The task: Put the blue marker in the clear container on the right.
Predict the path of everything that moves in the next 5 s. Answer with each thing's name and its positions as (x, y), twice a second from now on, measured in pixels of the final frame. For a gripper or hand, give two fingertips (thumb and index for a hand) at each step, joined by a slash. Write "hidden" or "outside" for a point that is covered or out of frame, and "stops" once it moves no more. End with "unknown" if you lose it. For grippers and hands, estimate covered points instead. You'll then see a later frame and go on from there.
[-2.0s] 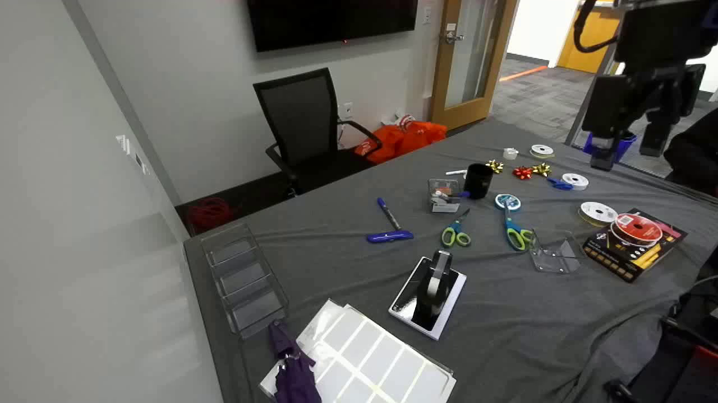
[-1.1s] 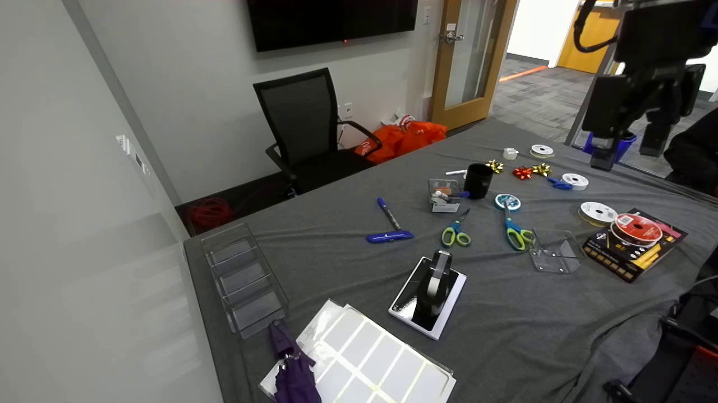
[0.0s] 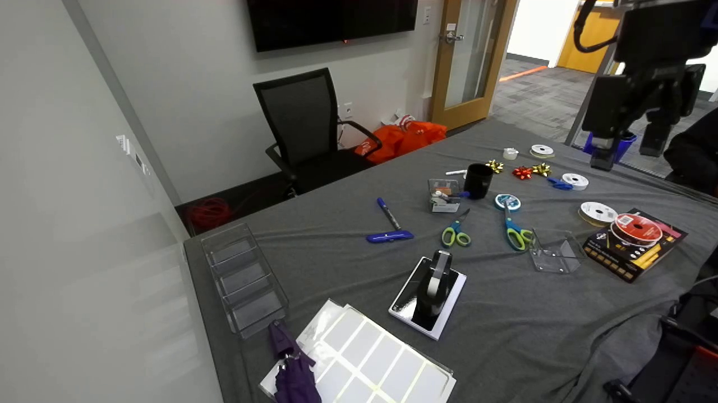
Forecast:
human hand: outside outside outside outside (710, 153)/(714, 165) (683, 159)/(683, 168) (646, 167)/(641, 172) (646, 165)/(640, 170) (706, 121)/(707, 131) (695, 128)/(697, 138) (682, 139)/(682, 149)
gripper: (644, 151)/(601, 164) (644, 151)/(601, 164) (644, 151)/(601, 164) (644, 151)/(601, 164) (638, 151)/(591, 162) (548, 160)/(495, 156) (488, 177)/(445, 164) (448, 184)/(418, 167) (447, 182)/(417, 165) (437, 208)/(415, 188) (421, 231)/(407, 211)

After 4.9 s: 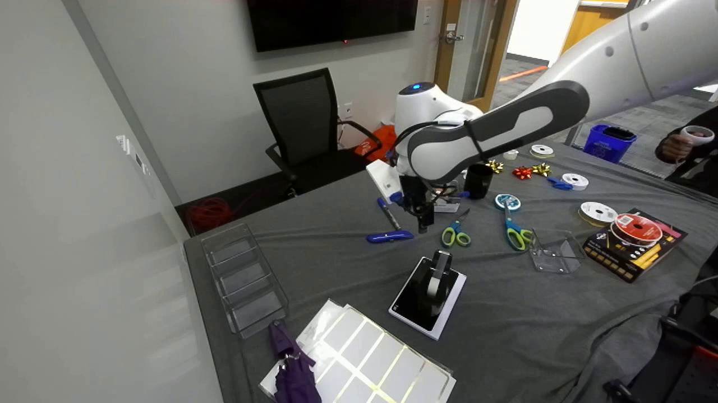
blue marker: (389, 236) (389, 236) (389, 236) (389, 236) (389, 236) (389, 234) (391, 223) (396, 204) (415, 190) (444, 190) (477, 203)
gripper: (423, 230)/(408, 209) (411, 235)/(399, 215) (396, 244)/(388, 224) (386, 245)/(382, 226) (381, 241)/(380, 233) (381, 240)/(380, 232) (381, 228)/(380, 220) (388, 210)/(384, 203) (407, 193)/(400, 187) (441, 193)/(430, 190) (492, 209)/(477, 208)

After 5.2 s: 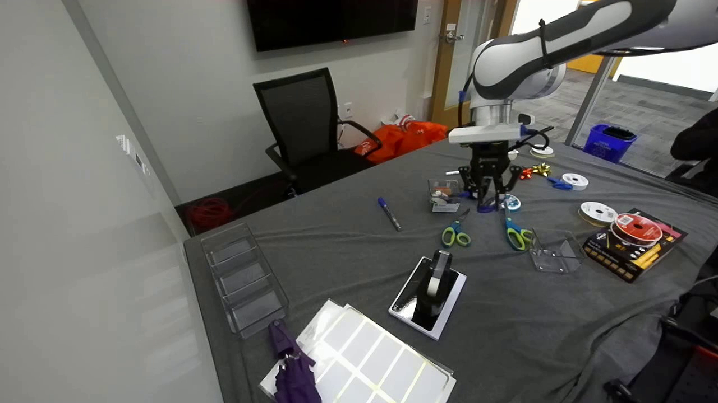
blue marker: (490, 206) (489, 209) (505, 221) (541, 232) (572, 236) (581, 243) (573, 248) (562, 253) (556, 254) stops
human hand: outside (643, 110)/(631, 114) (690, 112)/(691, 122) (706, 110)/(709, 120) (712, 116)/(715, 127) (707, 127)/(711, 137) (701, 135)/(705, 146) (698, 140)/(702, 151) outside outside outside
gripper: (496, 209)/(481, 208) (495, 210)/(480, 209) (513, 220)/(497, 220) (551, 234)/(535, 235) (584, 238)/(567, 239) (596, 245)/(581, 246) (586, 249)/(571, 249) (572, 255)/(558, 254) (572, 254)/(550, 253) (582, 247)/(545, 245) (606, 231)/(568, 235)

